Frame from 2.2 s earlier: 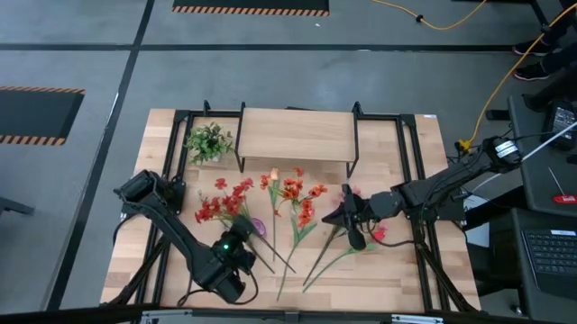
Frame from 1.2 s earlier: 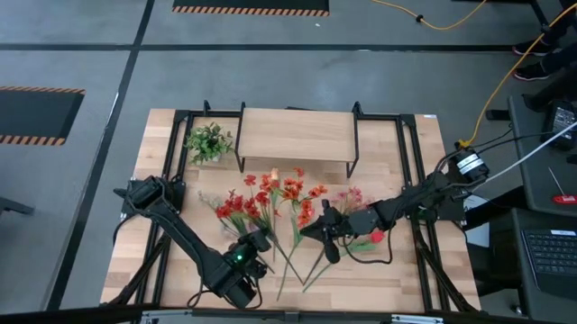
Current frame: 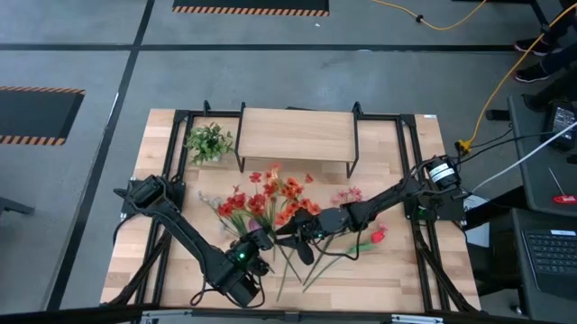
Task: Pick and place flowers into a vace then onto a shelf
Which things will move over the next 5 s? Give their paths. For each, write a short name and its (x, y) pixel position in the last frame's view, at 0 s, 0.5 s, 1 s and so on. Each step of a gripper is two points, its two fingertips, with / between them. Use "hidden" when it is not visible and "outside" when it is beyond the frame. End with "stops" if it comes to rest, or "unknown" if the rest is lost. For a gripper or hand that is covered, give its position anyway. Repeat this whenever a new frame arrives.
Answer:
red flower bunch: (252, 208) (251, 207) (247, 215) (245, 219) (245, 226) (232, 240) (237, 234) (257, 216) (277, 197) (297, 207) (317, 217)
robot's left gripper: (270, 226)/(270, 226) (271, 224)/(271, 225) (272, 228)/(270, 228) (266, 242)/(264, 244) (249, 257)/(249, 257) (237, 269)/(237, 269) (239, 276)/(239, 276) (244, 262)/(244, 262) (243, 251)/(243, 251) (250, 250)/(250, 250) (257, 255)/(257, 255)
robot's right gripper: (275, 243)/(274, 235) (275, 244)/(275, 236) (275, 240)/(275, 239) (274, 234)/(274, 234) (276, 243)/(276, 242) (268, 247)/(268, 247) (258, 228)/(258, 228) (279, 215)/(279, 215) (305, 205)/(305, 205) (321, 203)/(321, 203) (338, 210)/(338, 210)

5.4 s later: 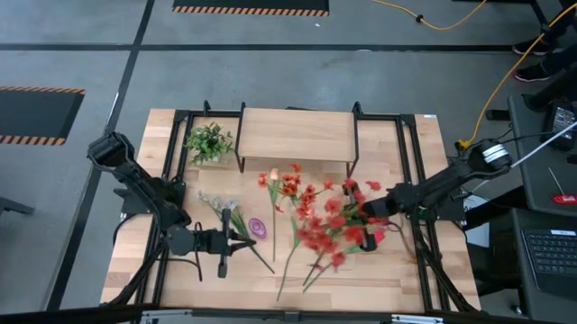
red flower bunch: (334, 225) (320, 214) (306, 202) (296, 195) (291, 194) (287, 192) (285, 190) stops
robot's right gripper: (332, 223)/(332, 223) (306, 223)/(306, 223) (300, 204)/(300, 204) (299, 199)/(299, 199) (295, 195)/(295, 195) (293, 197)/(293, 197) (295, 195)/(295, 195) (293, 195)/(293, 195) (291, 193)/(291, 193) (290, 195)/(290, 194) (295, 196)/(295, 195)

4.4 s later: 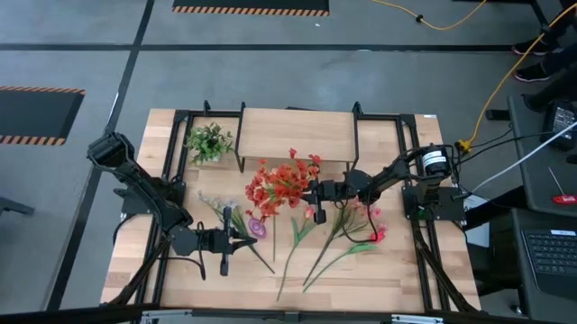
red flower bunch: (279, 186) (284, 187) (287, 189) (289, 187) (289, 185) stops
robot's right gripper: (290, 194)/(290, 194) (295, 196)/(295, 195) (295, 200)/(294, 193) (299, 202)/(298, 190) (296, 199)/(295, 188) (294, 196)/(293, 185) (295, 192)/(294, 188) (294, 190)/(294, 189) (295, 195)/(295, 190) (304, 198)/(302, 185) (311, 197)/(311, 186)

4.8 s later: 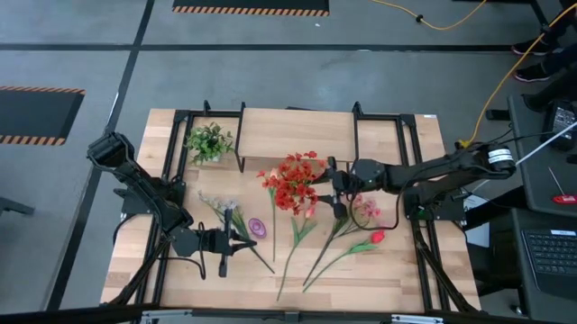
robot's left gripper: (257, 244)/(257, 244) (253, 245)/(253, 245) (250, 241)/(250, 241) (241, 242)/(241, 242) (242, 240)/(243, 240) (239, 238)/(246, 241) (237, 243)/(247, 246) (242, 243)/(252, 243) (242, 240)/(252, 239) (239, 236)/(249, 235) (236, 237)/(246, 235)
robot's right gripper: (309, 198)/(307, 185) (315, 203)/(315, 196) (322, 216)/(322, 215) stops

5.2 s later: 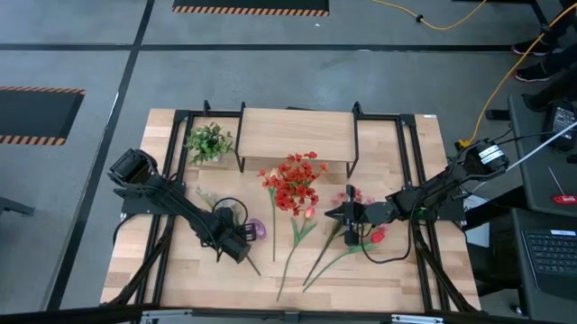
white flower bunch: (225, 219) (223, 219) (222, 215) (225, 203) (237, 191) (258, 222) (279, 254) (295, 278) (308, 266) (315, 259) (321, 263)
robot's left gripper: (231, 237)/(242, 236) (226, 239)/(236, 239) (225, 239)/(226, 239) (221, 230)/(222, 230) (232, 210)/(232, 210) (241, 224)/(241, 225) (268, 260)/(268, 260) (291, 278)/(291, 278) (303, 268)/(303, 269) (307, 261)/(307, 261) (307, 262)/(307, 262)
robot's right gripper: (325, 215)/(325, 214) (325, 215)/(325, 214) (325, 215)/(325, 214) (325, 216)/(325, 215) (323, 215)/(323, 214) (321, 218)/(321, 218) (320, 247)/(320, 246) (323, 259)/(323, 259) (311, 266)/(310, 265) (308, 269)/(307, 261) (307, 269)/(306, 257)

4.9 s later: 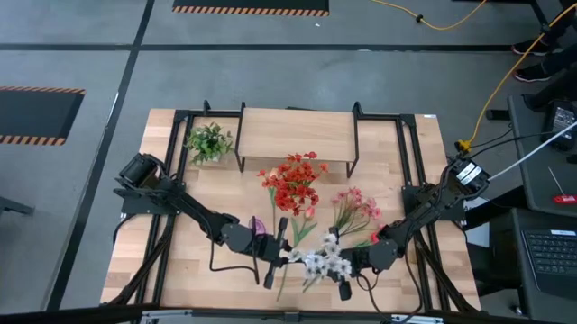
white flower bunch: (323, 261) (312, 269) (312, 263) (317, 251) (317, 252) (316, 252) (317, 249) (326, 227) (331, 198) (331, 176) (324, 167)
robot's left gripper: (307, 262)/(307, 262) (303, 270)/(303, 270) (306, 265)/(306, 265) (310, 256)/(310, 256) (310, 255)/(310, 256) (310, 257)/(310, 257) (303, 265)/(302, 271) (290, 267)/(289, 271) (275, 242)/(275, 243) (275, 237)/(275, 237) (275, 237)/(275, 237)
robot's right gripper: (307, 269)/(306, 257) (313, 277)/(310, 265) (307, 266)/(305, 255) (307, 268)/(305, 256) (307, 267)/(305, 258) (306, 263)/(306, 262) (306, 264)/(306, 263) (316, 247)/(316, 246) (318, 216)/(318, 216) (313, 189)/(313, 189) (309, 186)/(309, 186)

